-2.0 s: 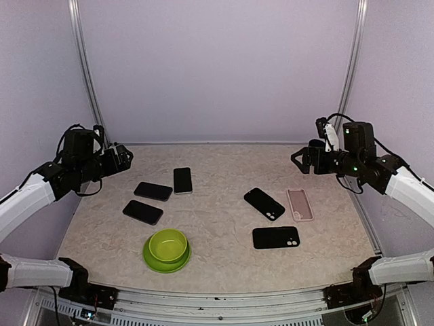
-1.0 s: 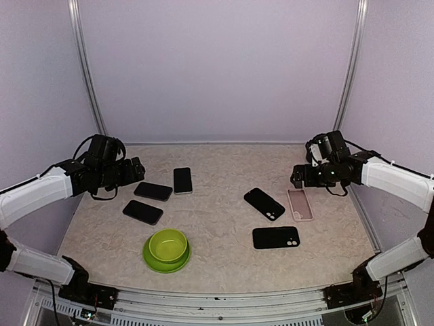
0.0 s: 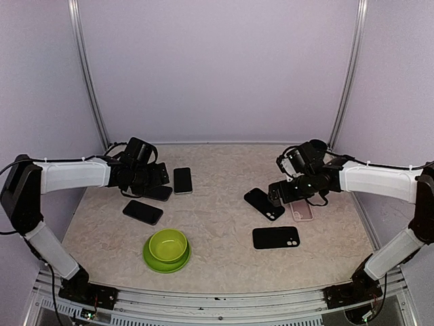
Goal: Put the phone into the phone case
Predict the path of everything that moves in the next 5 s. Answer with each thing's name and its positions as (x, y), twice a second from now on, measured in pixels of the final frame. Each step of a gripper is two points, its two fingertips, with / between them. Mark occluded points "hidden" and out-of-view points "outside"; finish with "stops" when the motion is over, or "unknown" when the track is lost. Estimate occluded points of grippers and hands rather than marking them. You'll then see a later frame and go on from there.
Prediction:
black phone with silver edge: (182, 180) (182, 180) (182, 180) (184, 179) (195, 179) stops
robot's left gripper: (145, 184)/(168, 177) (162, 179)/(184, 172) (168, 184)/(190, 178) (174, 185)/(195, 179) (186, 186)/(207, 180) (184, 190)/(206, 184) (166, 188)/(188, 180) (153, 193)/(176, 185) (149, 195)/(173, 186) (145, 195)/(169, 186) (145, 196)/(168, 186)
robot's right gripper: (268, 198)/(293, 191) (266, 199)/(290, 191) (264, 199)/(289, 191) (264, 198)/(289, 191) (264, 197)/(288, 189) (252, 194)/(274, 184) (226, 188)/(246, 177) (207, 189)/(226, 178) (200, 189)/(217, 178) (198, 191)/(215, 180) (196, 189)/(212, 179)

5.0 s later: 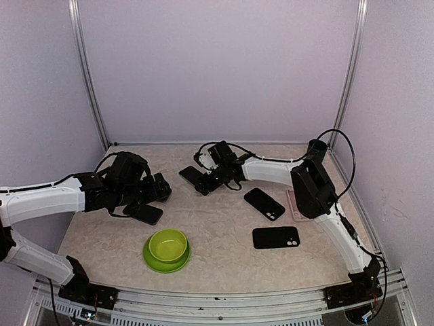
black phone with silver edge: (195, 178) (195, 179) (199, 191) (210, 203) (214, 213) (215, 213) (215, 213) (215, 214) (217, 215) (221, 215) (223, 207)
robot's left gripper: (145, 196)/(168, 186) (144, 197)/(168, 187) (144, 199)/(168, 189) (148, 202)/(172, 193) (151, 204)/(174, 195) (151, 204)/(175, 196) (150, 205)/(174, 197) (150, 205)/(173, 196) (150, 205)/(173, 197) (154, 207)/(177, 199) (164, 207)/(186, 199)
robot's right gripper: (197, 189)/(212, 179) (197, 190)/(210, 181) (203, 203)/(216, 192) (215, 216)/(228, 203) (219, 228)/(232, 215) (218, 228)/(234, 213) (211, 227)/(228, 210) (212, 226)/(228, 211) (213, 223)/(225, 211) (222, 228)/(233, 215) (225, 220)/(236, 205)

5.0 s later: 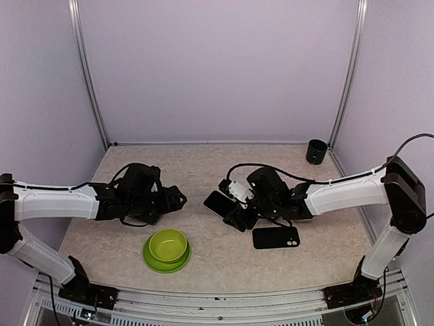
black phone with silver edge: (223, 206) (218, 212) (215, 217) (217, 215) (218, 214) (219, 213) (220, 214) (216, 213) (212, 213) stops
robot's left gripper: (164, 207)/(186, 199) (182, 207)/(203, 202) (196, 209)/(212, 206) (207, 209)/(217, 206) (211, 211)/(216, 210) (214, 212)/(215, 212) (212, 211)/(214, 211) (209, 212)/(210, 212) (205, 211)/(206, 210) stops
robot's right gripper: (225, 220)/(236, 205) (220, 227)/(230, 209) (219, 233)/(227, 212) (219, 229)/(228, 208) (220, 230)/(228, 207) (221, 229)/(229, 207) (222, 221)/(236, 194) (238, 195)/(262, 175) (257, 196)/(284, 188) (273, 214)/(301, 211) (286, 223)/(312, 226)

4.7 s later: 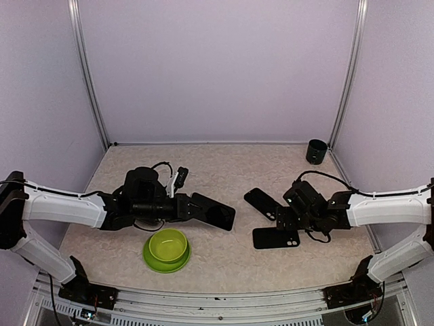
black phone with silver edge: (211, 211) (212, 212) (212, 213) (211, 212) (208, 211) (205, 213) (211, 219) (222, 225) (230, 226) (236, 228) (241, 231)
black phone case: (276, 238) (276, 238) (275, 238) (266, 237) (253, 238) (248, 238) stops
robot's left gripper: (204, 209)/(206, 209) (206, 213)/(207, 212) (206, 211)/(208, 211) (205, 210)/(207, 209) (203, 209)/(204, 209) (199, 211)/(201, 210) (204, 218)/(205, 217) (218, 224)/(220, 223) (228, 225)/(230, 224) (234, 225)/(236, 224) (236, 230)/(238, 229)
robot's right gripper: (278, 216)/(305, 215) (285, 225)/(310, 228) (277, 231)/(300, 235) (268, 230)/(289, 234) (251, 234)/(273, 236) (253, 236)/(277, 236) (264, 222)/(288, 225) (265, 223)/(289, 227) (265, 223)/(288, 228) stops

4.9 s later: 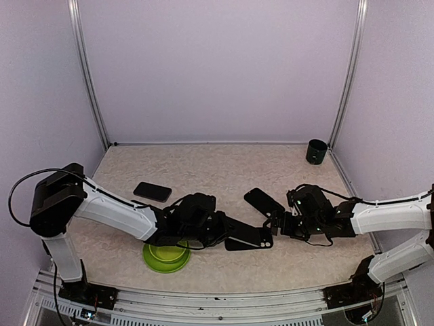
black phone with silver edge: (241, 231) (244, 232) (248, 233) (250, 233) (250, 234) (250, 236) (248, 238) (251, 238) (254, 237) (254, 236) (249, 237)
robot's left gripper: (236, 230)/(237, 229) (238, 231)/(240, 230) (242, 232)/(244, 231) (245, 233)/(246, 232) (246, 234)/(247, 232) (244, 235)/(245, 234) (243, 237)/(244, 236) (245, 237)/(246, 236) (249, 236)/(250, 234) (249, 235)/(250, 234) (244, 236)/(246, 235)
robot's right gripper: (264, 225)/(287, 230) (263, 226)/(284, 232) (257, 230)/(278, 237) (252, 230)/(273, 236) (251, 229)/(271, 235) (253, 228)/(274, 235) (262, 228)/(282, 236) (261, 232)/(280, 239) stops

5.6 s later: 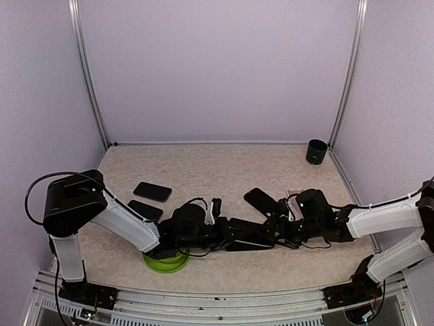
black phone with silver edge: (251, 232) (254, 229) (256, 225) stops
black phone case: (250, 239) (254, 236) (255, 233) (255, 232) (255, 232) (256, 231) (257, 230) stops
robot's left gripper: (245, 232)/(246, 231) (248, 228)/(249, 227) (248, 225)/(249, 224) (248, 225)/(249, 224) (248, 225)/(249, 224) (249, 224)/(250, 223) (248, 225)/(250, 222) (247, 226)/(250, 223) (246, 228)/(250, 223) (239, 222)/(245, 215) (228, 216)/(235, 210)
robot's right gripper: (256, 232)/(274, 240) (251, 227)/(265, 234) (252, 224)/(264, 230) (254, 226)/(263, 231) (256, 228)/(262, 232) (257, 226)/(262, 231) (258, 226)/(261, 230) (259, 227)/(261, 229) (259, 228)/(261, 229) stops

